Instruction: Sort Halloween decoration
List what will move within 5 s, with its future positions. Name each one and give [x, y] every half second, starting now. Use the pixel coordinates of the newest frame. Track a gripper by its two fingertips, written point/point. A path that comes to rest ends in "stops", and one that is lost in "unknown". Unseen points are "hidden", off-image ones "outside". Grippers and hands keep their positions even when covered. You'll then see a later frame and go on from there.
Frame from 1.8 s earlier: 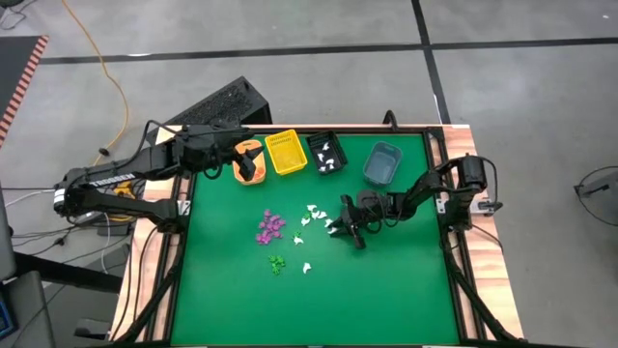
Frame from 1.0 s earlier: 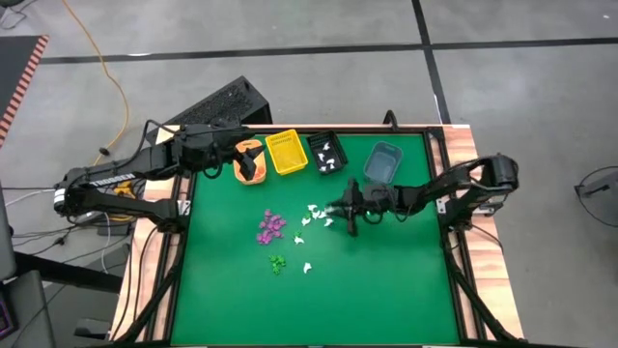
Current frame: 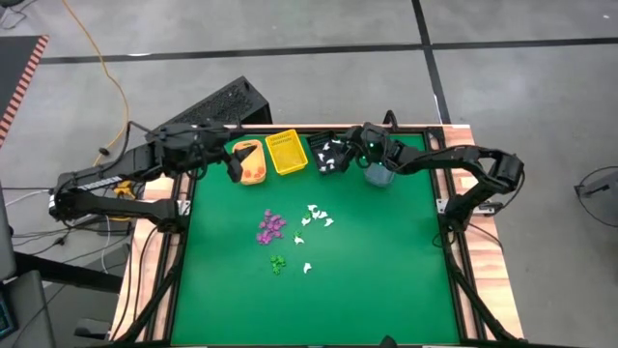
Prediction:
white ghost figure: [335, 142] [332, 151] [329, 160] [330, 161] [330, 161] [332, 161] [332, 161] [332, 161] [332, 161] hidden hidden
white ghost figure: [311, 208] [311, 208] [311, 208] [311, 208] [311, 208] [311, 208] [312, 205] [314, 205] [317, 204] [318, 175] [324, 154]
robot's right gripper: [332, 142]/[336, 138] [332, 145]/[336, 140] [330, 149]/[336, 142] [317, 184]/[319, 174] [313, 199]/[313, 188] [308, 212]/[307, 202] [313, 213]/[312, 205] [314, 211]/[314, 208] [313, 208]/[313, 205] [311, 177]/[311, 175] [324, 144]/[326, 143]

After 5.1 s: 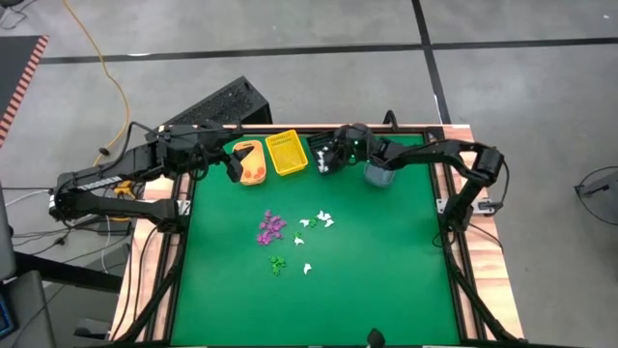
white ghost figure: [328, 222] [328, 222] [328, 222] [328, 222] [328, 222] [328, 223] [329, 223] [330, 222] [329, 221] [329, 215] [328, 192]
robot's right gripper: [326, 144]/[328, 142] [326, 145]/[329, 142] [320, 151]/[324, 145] [318, 204]/[317, 197] [329, 226]/[326, 218] [329, 227]/[326, 220] [330, 231]/[326, 224] [332, 229]/[330, 223] [330, 230]/[329, 227] [326, 221]/[326, 220] [324, 197]/[324, 196]

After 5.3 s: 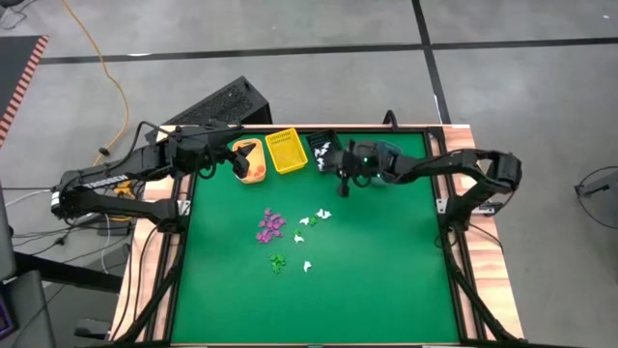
white ghost figure: [326, 168] [330, 149] [329, 154] stops
robot's right gripper: [322, 167]/[322, 167] [327, 149]/[327, 149] [325, 155]/[326, 154] [319, 171]/[320, 166] [334, 206]/[332, 200] [335, 220]/[332, 213] [330, 219]/[325, 205] [326, 226]/[321, 213] [326, 227]/[322, 216] [325, 222]/[324, 218] [324, 220]/[324, 218]

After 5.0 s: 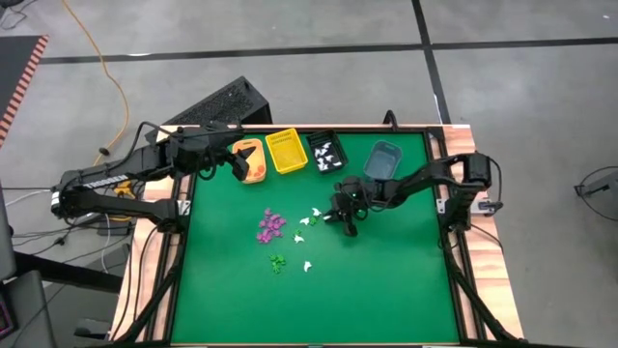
white ghost figure: [326, 217] [326, 178] [326, 146] [327, 146] [329, 148] [335, 156] stops
robot's left gripper: [246, 135]/[256, 146] [245, 133]/[256, 143] [246, 132]/[257, 143] [249, 135]/[259, 147] [252, 139]/[260, 151] [255, 148]/[263, 159] [254, 155]/[261, 164] stops
robot's right gripper: [324, 220]/[324, 218] [323, 180]/[324, 177] [321, 146]/[322, 144] [323, 149]/[325, 147] [316, 159]/[321, 151] [309, 204]/[309, 194] [315, 208]/[317, 199] [312, 216]/[315, 207] [320, 215]/[323, 206] stops

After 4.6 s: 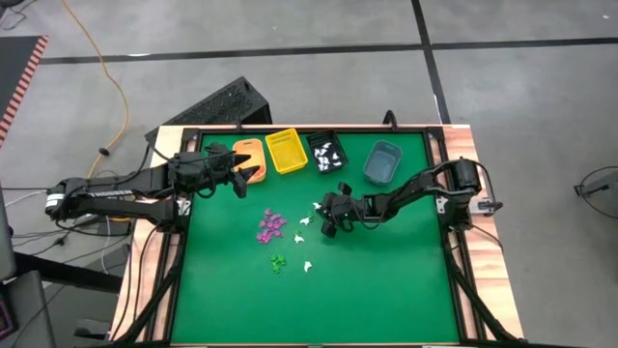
white ghost figure: [317, 206] [317, 200] [323, 171] [330, 148] [331, 154] stops
robot's right gripper: [322, 211]/[323, 208] [319, 209]/[321, 206] [322, 173]/[323, 171] [333, 148]/[336, 146] [323, 157]/[328, 151] [310, 200]/[312, 191] [308, 219]/[308, 210] [300, 225]/[300, 216] [306, 224]/[305, 215] [313, 219]/[314, 211] [315, 214]/[316, 208]

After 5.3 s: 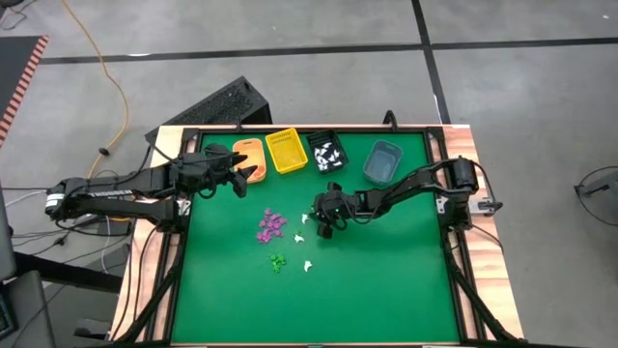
small green figure: [312, 212] [318, 193] [351, 165] [357, 182] [364, 199] [364, 198] [363, 197] [371, 183] [379, 169] stops
robot's right gripper: [315, 212]/[316, 208] [315, 195]/[317, 191] [353, 160]/[356, 157] [362, 172]/[364, 170] [362, 194]/[365, 192] [358, 197]/[366, 191] [360, 204]/[369, 198] [361, 201]/[362, 201] [367, 174]/[368, 174] [381, 160]/[388, 158] [358, 169]/[366, 162]

